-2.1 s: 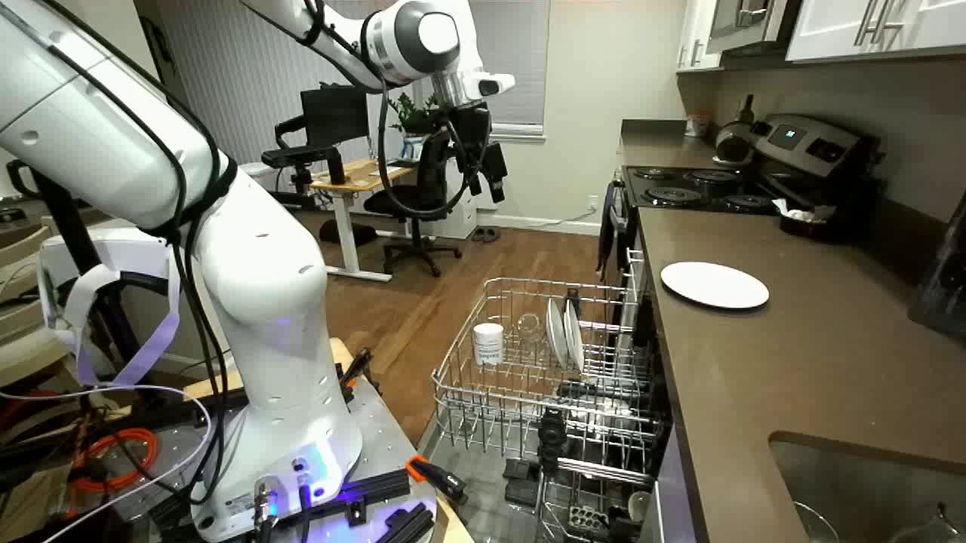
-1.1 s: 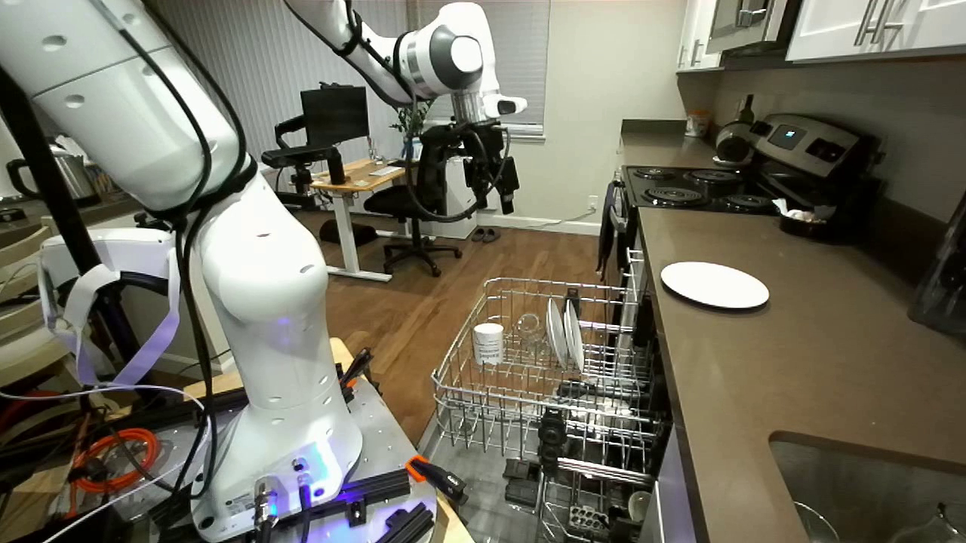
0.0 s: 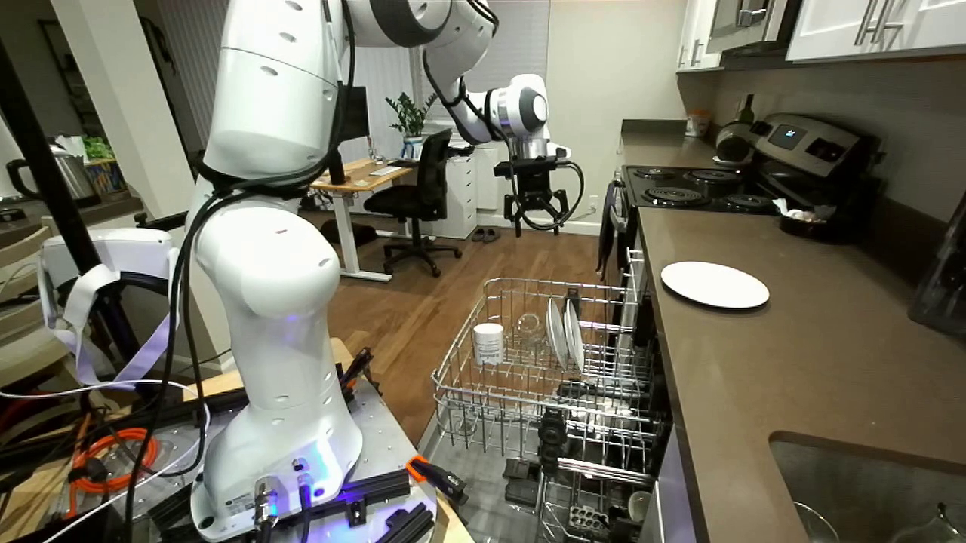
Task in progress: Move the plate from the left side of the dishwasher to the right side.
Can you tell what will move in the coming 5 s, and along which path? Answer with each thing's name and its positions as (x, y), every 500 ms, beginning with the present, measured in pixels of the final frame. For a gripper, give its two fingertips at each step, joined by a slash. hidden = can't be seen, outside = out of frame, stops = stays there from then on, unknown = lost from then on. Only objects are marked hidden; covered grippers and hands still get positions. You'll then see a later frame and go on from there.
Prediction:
gripper: (555, 235)/(521, 237) (559, 238)/(525, 239) (561, 242)/(528, 243) (570, 252)/(538, 253) (577, 273)/(544, 275) (583, 283)/(552, 286) (592, 293)/(563, 296) (594, 300)/(563, 303) (579, 313)/(562, 313) (568, 317)/(564, 317) (575, 312)/(561, 309)

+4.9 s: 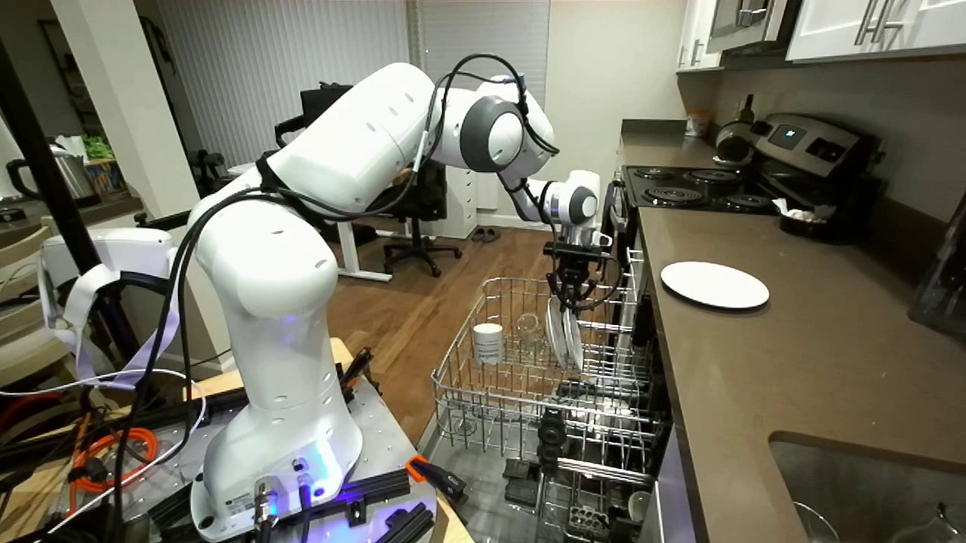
white plate: (574, 336) (574, 336) (575, 329) (576, 320) (577, 312) (588, 332) stops
gripper: (573, 314)/(563, 312) (575, 309)/(555, 305) (568, 310)/(564, 309) (571, 306)/(568, 305) (577, 282)/(574, 281) (587, 256)/(584, 256) (590, 253)/(576, 252) (588, 271)/(560, 266) (594, 294)/(564, 288) (602, 301)/(574, 295) (589, 311)/(574, 308)

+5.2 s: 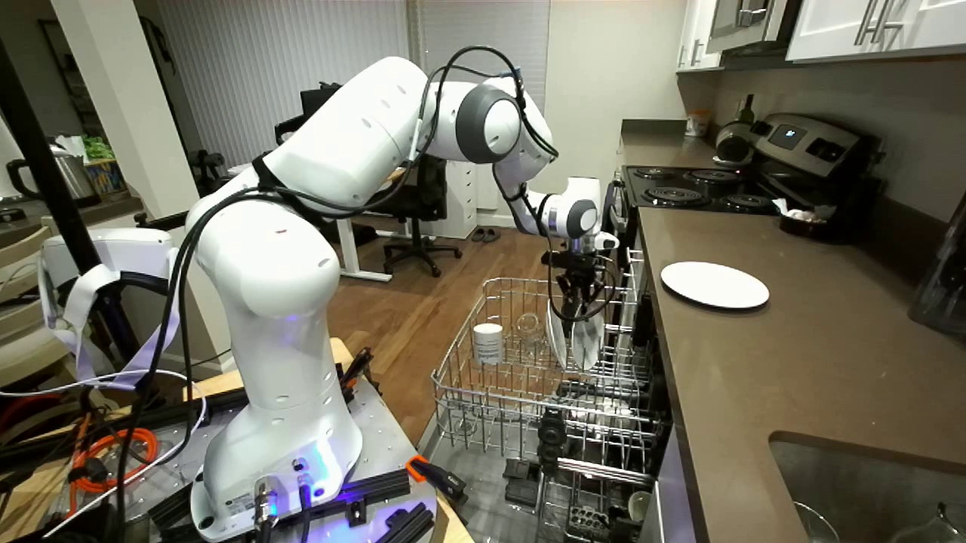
white plate: (587, 333) (586, 332) (586, 323) (596, 321) (612, 339) stops
gripper: (584, 314)/(575, 311) (579, 312)/(577, 311) (580, 297)/(577, 296) (583, 273)/(580, 272) (590, 263)/(583, 261) (594, 278)/(571, 272) (610, 299)/(580, 289) (609, 317)/(581, 304) (608, 328)/(584, 310) (608, 332)/(583, 314) (611, 337)/(584, 323)

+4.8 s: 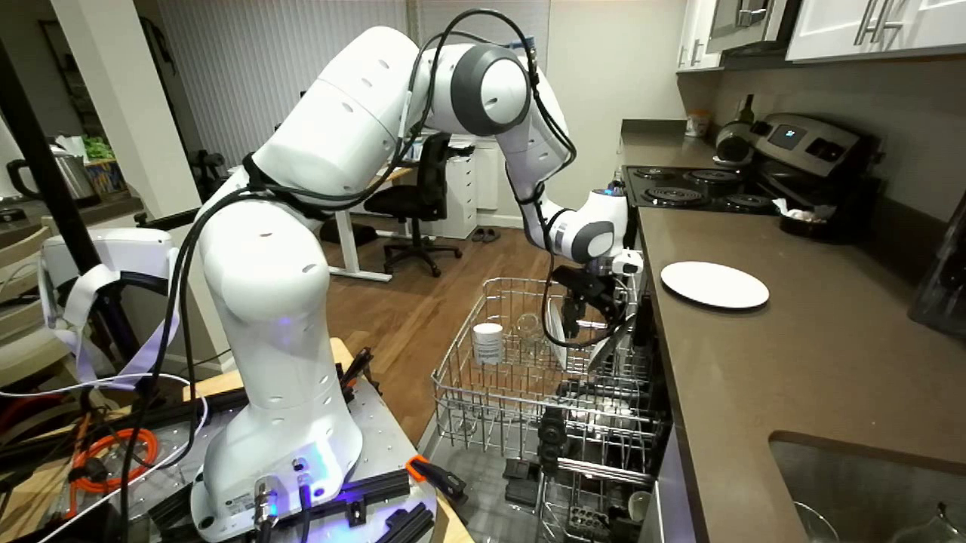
white plate: (611, 342) (609, 341) (606, 340) (603, 339) (602, 338) (602, 338) (601, 337) (601, 334) (598, 328) (595, 322) (594, 316)
gripper: (608, 336)/(582, 320) (613, 337)/(585, 324) (602, 338)/(577, 322) (596, 327)/(573, 310) (598, 317)/(575, 300) (593, 317)/(581, 308) (594, 316)/(591, 314) (594, 312)/(592, 311) (594, 302)/(592, 301) (589, 296)/(587, 295) (591, 290)/(589, 289)

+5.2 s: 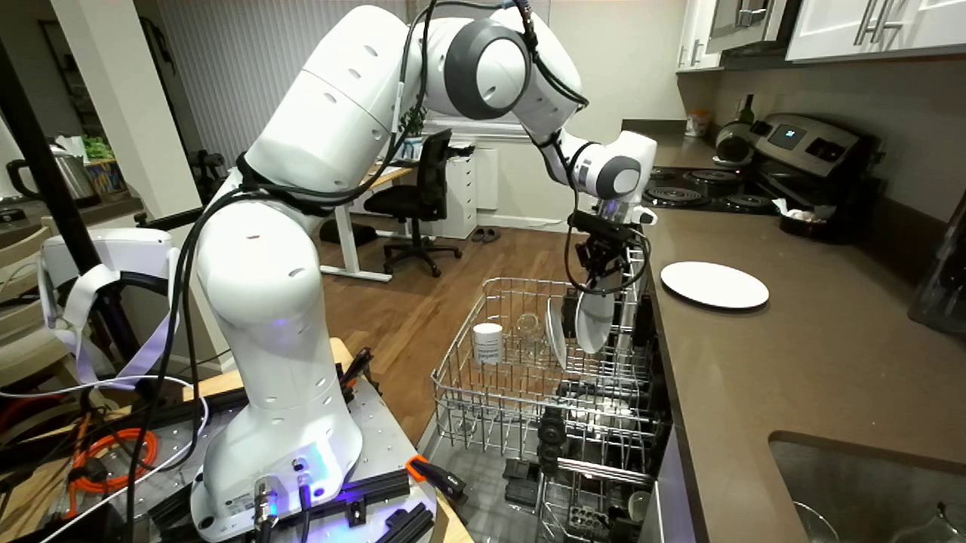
white plate: (595, 314) (590, 309) (588, 311) (585, 314) (583, 323) (579, 332) (569, 338) (558, 338) (540, 337) (518, 336) (503, 332)
gripper: (592, 288)/(590, 287) (588, 282)/(586, 281) (584, 282)/(582, 281) (583, 286)/(580, 285) (586, 296)/(584, 295) (580, 304)/(577, 303) (573, 308)/(571, 307) (558, 308)/(556, 307) (535, 308)/(532, 307) (515, 307)/(513, 306) (501, 304)/(499, 303)

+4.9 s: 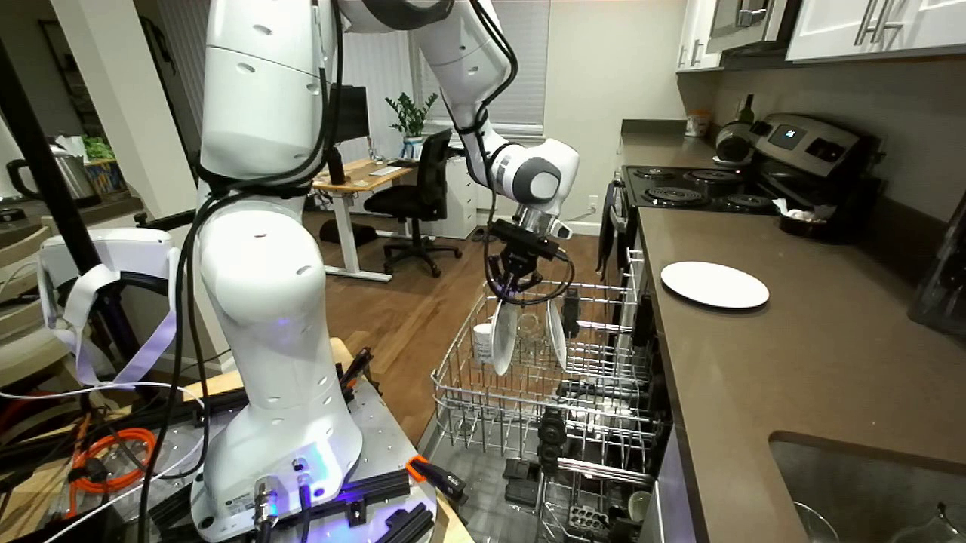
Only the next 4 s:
white plate: (504, 332) (493, 334) (486, 343) (483, 352) (484, 359) (485, 365) (485, 372) stops
gripper: (503, 304)/(500, 303) (492, 306)/(490, 305) (485, 313)/(483, 312) (482, 323)/(480, 322) (484, 329)/(482, 328) (485, 335)/(483, 334) (485, 344)/(483, 343) (492, 348)/(483, 344) (505, 338)/(480, 325)

